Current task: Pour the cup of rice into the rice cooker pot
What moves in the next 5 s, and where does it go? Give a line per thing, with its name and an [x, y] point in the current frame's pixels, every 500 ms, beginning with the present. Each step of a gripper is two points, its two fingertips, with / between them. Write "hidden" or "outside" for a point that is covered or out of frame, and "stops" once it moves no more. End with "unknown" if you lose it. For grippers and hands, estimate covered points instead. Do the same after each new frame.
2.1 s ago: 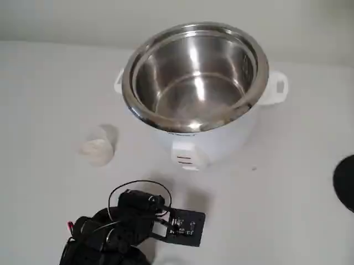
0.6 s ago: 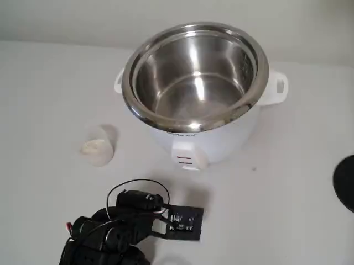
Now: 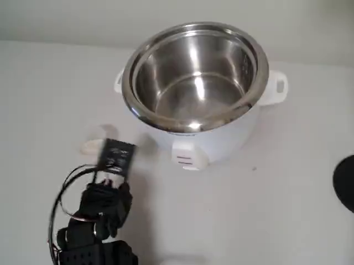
translucent plastic cup: [96, 146] [96, 146] [96, 146] [96, 146] [96, 146] hidden [99, 124] [88, 97] [94, 72] [124, 52] [154, 32]
white rice: [97, 151] [97, 151] [97, 151] [97, 151] [97, 151] hidden [100, 129] [89, 101] [95, 77] [127, 59] [159, 41]
black robot gripper: [109, 182]/[125, 184] [73, 181]/[116, 165] [73, 171]/[119, 150] [77, 157]/[120, 138] [81, 147]/[118, 130] [87, 139]/[119, 125] [82, 124]/[116, 112] [68, 98]/[107, 88] [72, 71]/[108, 68] [103, 44]/[125, 53] [134, 16]/[142, 38]

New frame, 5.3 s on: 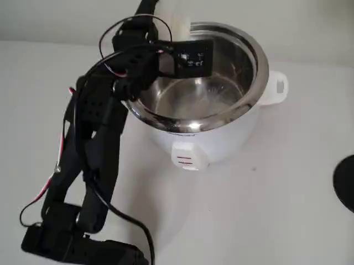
translucent plastic cup: [172, 19] [176, 21] [180, 23] [155, 22] [124, 20] [110, 54] [102, 98] [93, 141] [97, 137] [99, 135] [99, 135]
white rice: [178, 30] [189, 61] [199, 92] [201, 98] stops
black robot gripper: [152, 0]/[152, 29] [163, 0]/[158, 32] [174, 0]/[164, 35] [142, 3]/[151, 34] [99, 7]/[133, 32] [86, 47]/[124, 61] [80, 96]/[117, 97] [75, 145]/[110, 133] [77, 153]/[112, 128] [65, 144]/[108, 116] [48, 126]/[97, 98]

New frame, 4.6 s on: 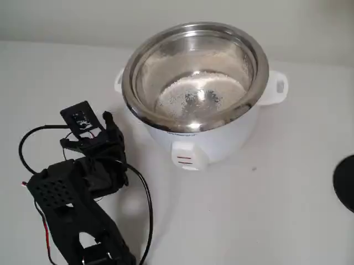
black robot gripper: [63, 142]/[107, 114] [44, 123]/[95, 94] [68, 117]/[110, 111] [91, 111]/[126, 128] [119, 131]/[141, 154] [153, 190]/[157, 194] [158, 197]/[160, 202] stops

